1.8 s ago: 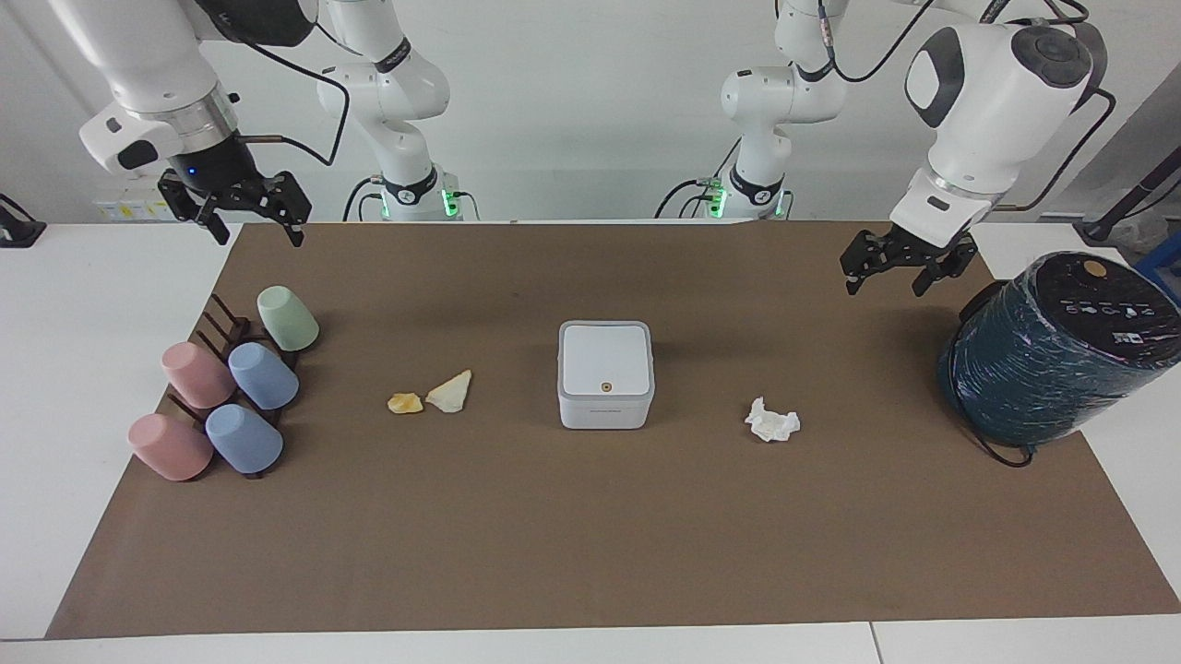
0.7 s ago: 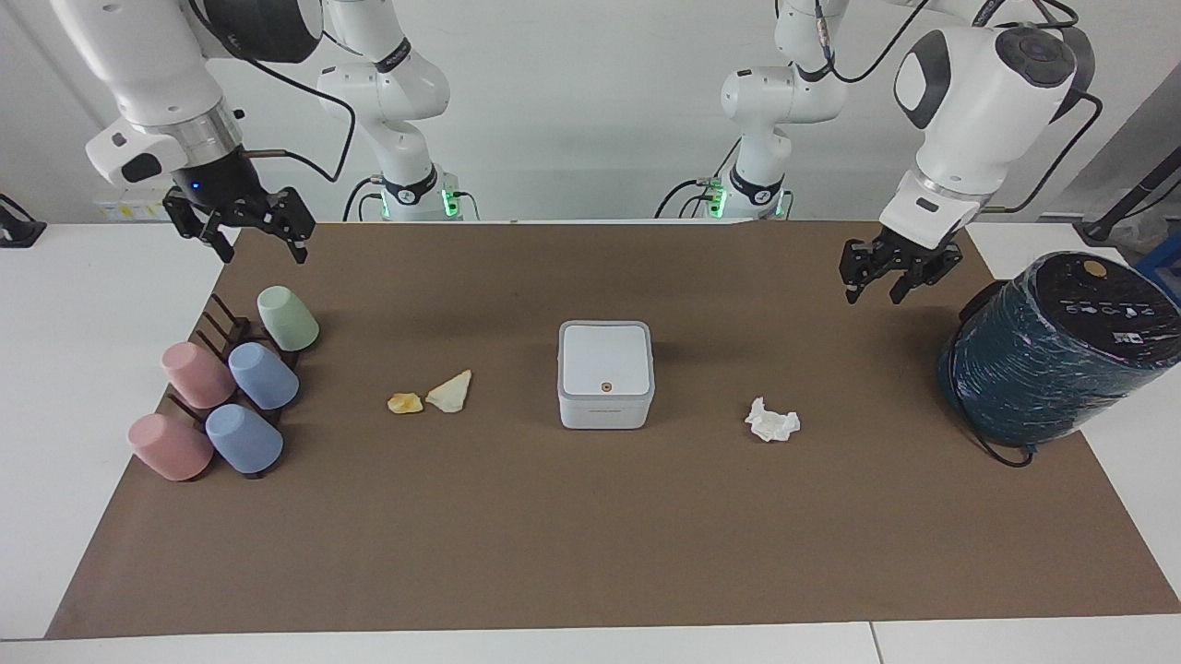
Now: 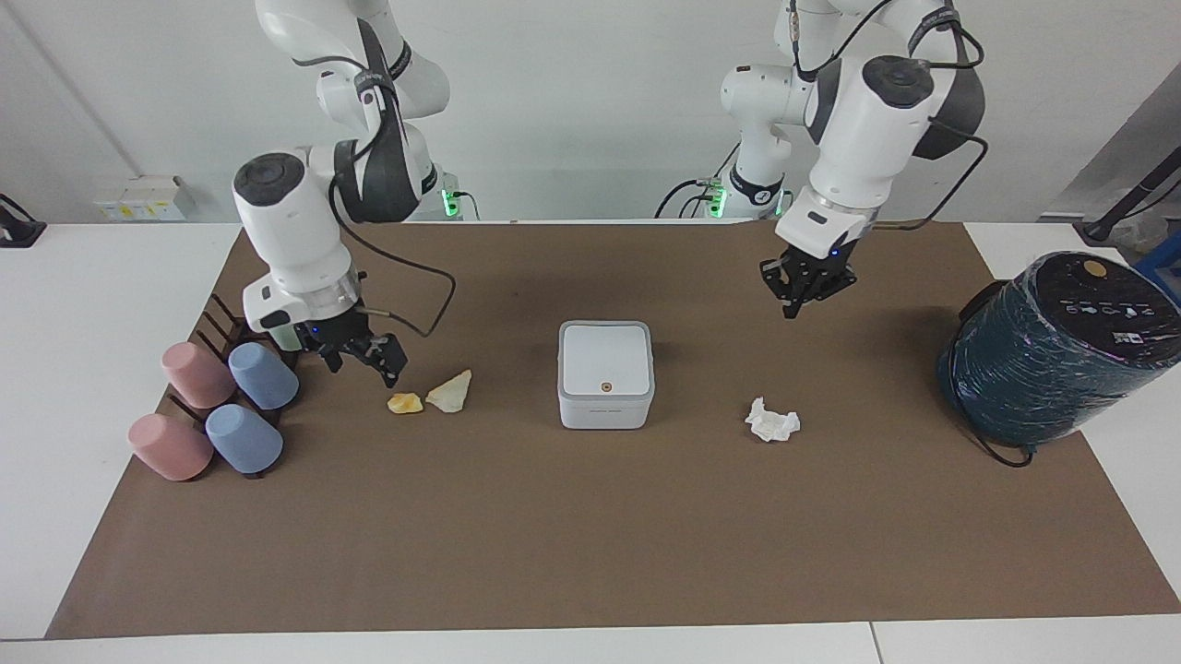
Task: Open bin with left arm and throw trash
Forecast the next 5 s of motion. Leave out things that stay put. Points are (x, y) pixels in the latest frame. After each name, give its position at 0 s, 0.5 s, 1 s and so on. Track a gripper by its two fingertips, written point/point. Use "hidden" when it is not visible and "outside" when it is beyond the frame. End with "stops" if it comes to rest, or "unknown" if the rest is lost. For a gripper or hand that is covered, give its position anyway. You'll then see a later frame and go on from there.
small yellow scrap: (404, 402) (404, 402) (400, 402) (393, 406) (391, 403) (393, 384) (420, 356) (510, 348) (584, 359) (588, 376) (590, 387)
robot's left gripper: (779, 317)/(780, 317) (689, 349)/(690, 349) (646, 363)/(646, 363) (609, 373)/(610, 373) (603, 372)/(604, 372) (604, 370)/(605, 370) (682, 367)/(683, 366) (754, 352)/(754, 352) (842, 322)/(851, 321) (862, 306)/(909, 303) (843, 322)/(903, 321)
robot's right gripper: (341, 374)/(392, 389) (377, 389)/(420, 408) (384, 385)/(417, 399) (395, 397)/(405, 401) (397, 397)/(399, 398) (399, 380)/(401, 381) (415, 344)/(417, 344) (513, 338)/(515, 338) (595, 351)/(597, 351) (595, 351)/(618, 355) (533, 368)/(585, 371)

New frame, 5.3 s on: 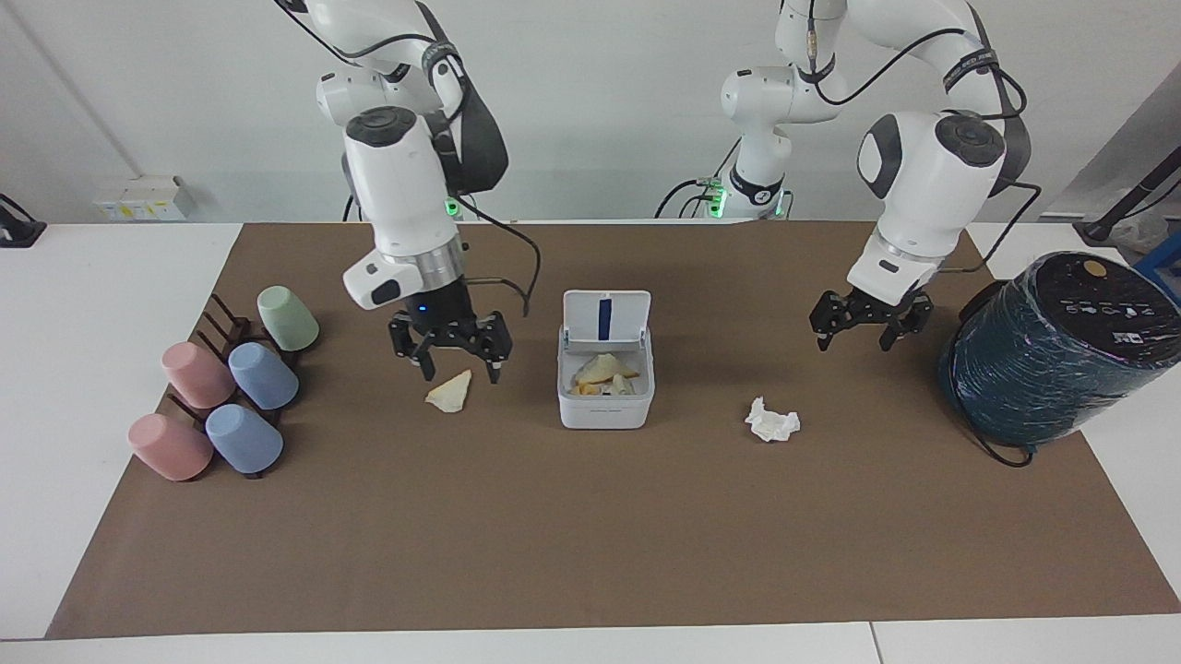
pale triangular scrap: (448, 391) (448, 391) (448, 391) (448, 391) (448, 391) (448, 392) (445, 394) (435, 393) (416, 386) (441, 375) (548, 364)
crumpled white tissue: (771, 422) (771, 422) (771, 422) (774, 422) (780, 422) (791, 427) (757, 415) (670, 378) (604, 352) (590, 369) (590, 369)
robot's left gripper: (825, 348)/(883, 348) (813, 385)/(867, 385) (766, 422)/(815, 418) (749, 421)/(796, 416) (758, 423)/(782, 420) (771, 425)/(773, 425) (772, 420)/(774, 419) (639, 372)/(642, 372) (585, 342)/(590, 342) (597, 346)/(642, 346) (749, 324)/(807, 318)
robot's right gripper: (434, 377)/(493, 380) (309, 329)/(373, 333) (350, 357)/(406, 361) (416, 363)/(463, 377) (423, 365)/(465, 382) (428, 365)/(468, 382) (439, 372)/(470, 385) (449, 376)/(454, 379) (422, 367)/(428, 370) (457, 354)/(463, 356) (567, 338)/(572, 340)

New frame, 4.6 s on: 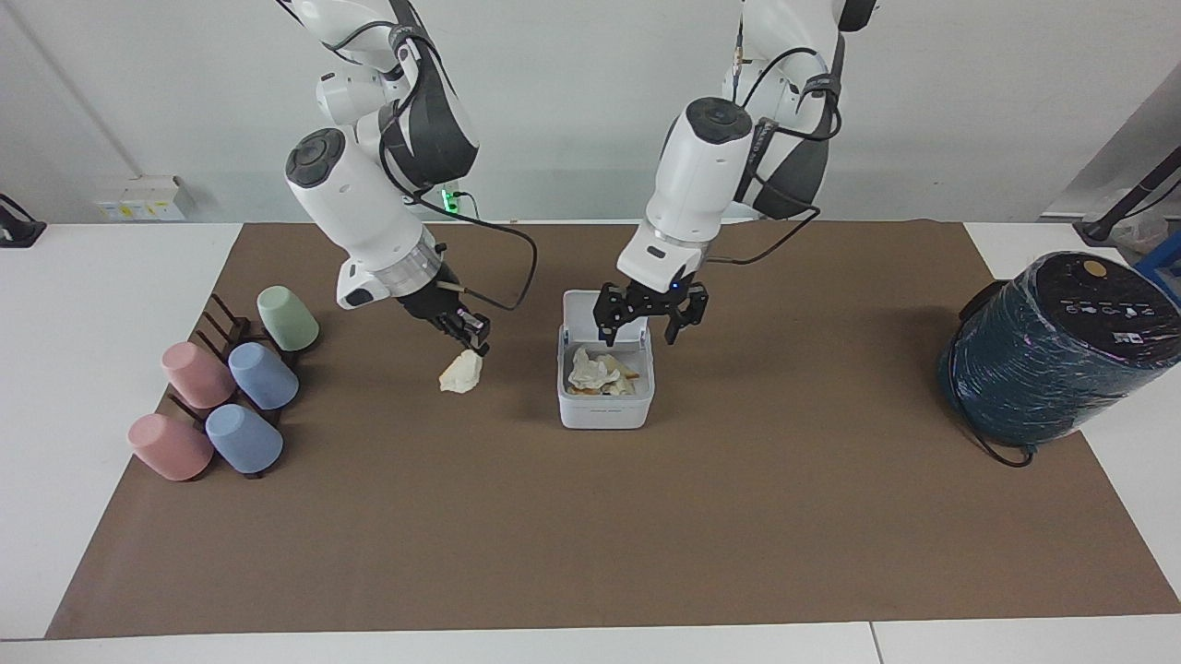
pale triangular scrap: (461, 371) (576, 361) (596, 365) (602, 374) stops
robot's left gripper: (616, 343)/(670, 341) (795, 300)/(854, 296) (859, 269)/(922, 266) (860, 288)/(920, 287) (869, 280)/(929, 279) (886, 268)/(949, 265) (879, 267)/(943, 265) (884, 267)/(947, 265) stops
robot's right gripper: (481, 349)/(487, 352) (590, 340)/(595, 342) (608, 344)/(614, 347) (593, 340)/(622, 352) (548, 364)/(591, 367) (440, 373)/(498, 373) (293, 322)/(357, 327) (228, 265)/(294, 271) (240, 262)/(306, 266) stops

